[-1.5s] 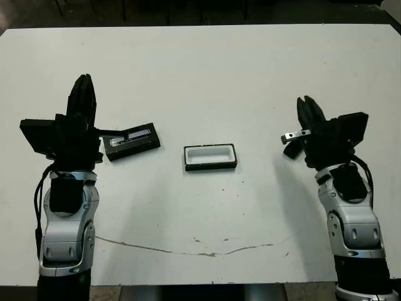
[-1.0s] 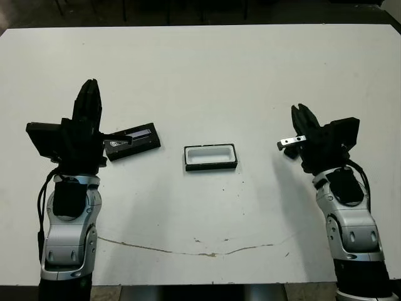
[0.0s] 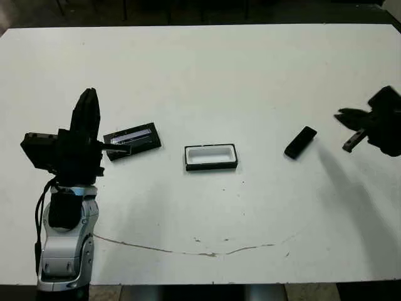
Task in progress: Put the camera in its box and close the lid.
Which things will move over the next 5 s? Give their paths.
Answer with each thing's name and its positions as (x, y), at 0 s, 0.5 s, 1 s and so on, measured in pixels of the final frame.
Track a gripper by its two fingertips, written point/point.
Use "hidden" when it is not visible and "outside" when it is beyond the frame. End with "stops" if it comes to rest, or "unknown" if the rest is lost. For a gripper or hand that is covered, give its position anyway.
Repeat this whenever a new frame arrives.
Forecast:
small black camera: (300, 142) (300, 142) (300, 142) (298, 141) (292, 139) (286, 139) stops
right gripper: (334, 115)/(338, 110) (326, 126)/(329, 121) (317, 136)/(320, 132) (309, 139)/(311, 135) (300, 132)/(302, 128) (288, 129)/(290, 125) (279, 126)/(281, 122) (306, 97)/(311, 93) (306, 88)/(315, 82) (282, 127)/(296, 116) (268, 139)/(295, 121)

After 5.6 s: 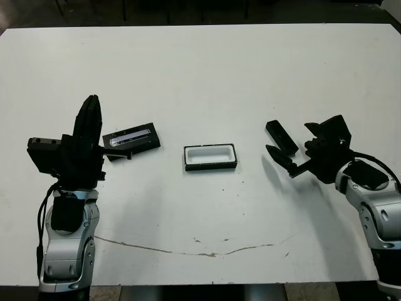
small black camera: (283, 138) (283, 138) (282, 138) (279, 139) (281, 120) (270, 90) (241, 90) (225, 126) (219, 146) (218, 153) (214, 153)
right gripper: (266, 145)/(305, 124) (263, 149)/(301, 130) (264, 150)/(296, 136) (269, 148)/(290, 141) (274, 130)/(292, 123) (267, 104)/(283, 90) (248, 106)/(254, 86) (235, 137)/(235, 118) (231, 155)/(228, 136) (230, 161)/(226, 143) (226, 161)/(223, 143)

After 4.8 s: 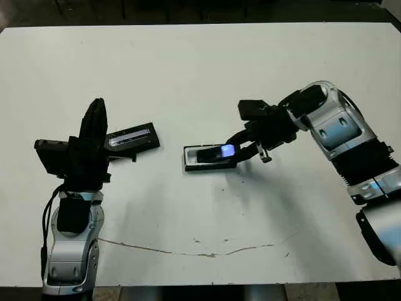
left gripper: (96, 98)/(102, 98) (97, 102)/(103, 101) (97, 104)/(103, 103) (97, 104)/(103, 103) (84, 99)/(90, 99) (92, 65)/(108, 79) (118, 79)/(139, 107) (125, 97)/(144, 132) (129, 100)/(144, 136) (131, 101)/(145, 138) (124, 100)/(141, 134)
right gripper: (229, 161)/(226, 144) (222, 160)/(218, 143) (222, 162)/(216, 145) (233, 141)/(223, 99) (247, 108)/(263, 70) (268, 107)/(281, 91) (283, 109)/(288, 103) (283, 113)/(287, 109) (283, 118)/(287, 114) (285, 121)/(288, 116) (286, 124)/(289, 119)

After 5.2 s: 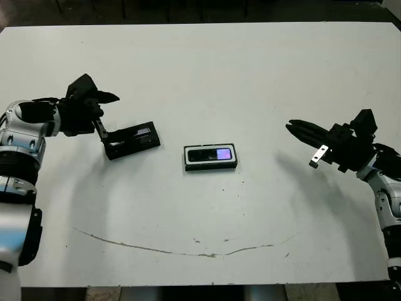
black box lid: (132, 142) (132, 142) (132, 142) (132, 142) (132, 141) (133, 141) (133, 140) (141, 144) (139, 149) (158, 146) (176, 144)
left gripper: (120, 99)/(138, 132) (113, 92)/(132, 127) (126, 105)/(138, 142) (132, 119)/(144, 155) (129, 125)/(141, 158) (123, 128)/(136, 159) (117, 132)/(132, 161) (137, 134)/(149, 156) (135, 139)/(148, 160) (153, 135)/(166, 157) (170, 133)/(183, 156)
right gripper: (286, 125)/(289, 121) (283, 127)/(286, 123) (283, 127)/(286, 123) (283, 129)/(286, 125) (282, 131)/(284, 126) (280, 132)/(283, 127) (279, 133)/(281, 129) (279, 131)/(283, 127) (279, 132)/(281, 128) (281, 127)/(284, 123) (283, 124)/(286, 120)

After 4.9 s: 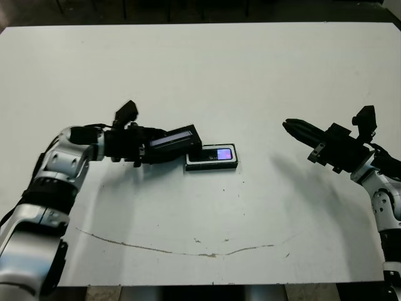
black box lid: (174, 144) (184, 145) (185, 152) (194, 153) (199, 153) (203, 153) (207, 153) (210, 152) (218, 154) (219, 156) (215, 156)
left gripper: (168, 132)/(181, 156) (178, 134)/(189, 158) (182, 142)/(190, 167) (190, 142)/(199, 168) (195, 142)/(205, 169) (199, 142)/(207, 169) (203, 142)/(210, 170) (206, 142)/(213, 170) (214, 143)/(221, 170) (217, 142)/(223, 171) (218, 139)/(221, 172)
right gripper: (283, 124)/(286, 120) (283, 125)/(286, 121) (281, 126)/(284, 122) (282, 126)/(286, 122) (283, 125)/(286, 122) (286, 126)/(289, 122) (289, 128)/(292, 124) (291, 130)/(294, 126) stops

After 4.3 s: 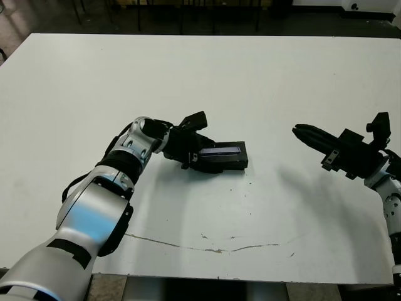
black box lid: (220, 156) (217, 156) (213, 156) stops
left gripper: (217, 144)/(223, 171) (217, 140)/(222, 172) (218, 137)/(221, 173) (216, 134)/(218, 172) (166, 135)/(168, 175) (107, 132)/(122, 169) (145, 133)/(157, 156) (184, 134)/(191, 143) (201, 136)/(206, 136) (187, 138)/(192, 138) (179, 139)/(184, 140)
right gripper: (292, 129)/(295, 125) (290, 131)/(293, 127) (288, 133)/(291, 128) (286, 134)/(289, 130) (285, 133)/(288, 129) (282, 132)/(284, 128) (280, 128)/(284, 125) (279, 124)/(283, 122) (279, 122)/(283, 119) (280, 121)/(285, 118) (281, 120)/(286, 117)

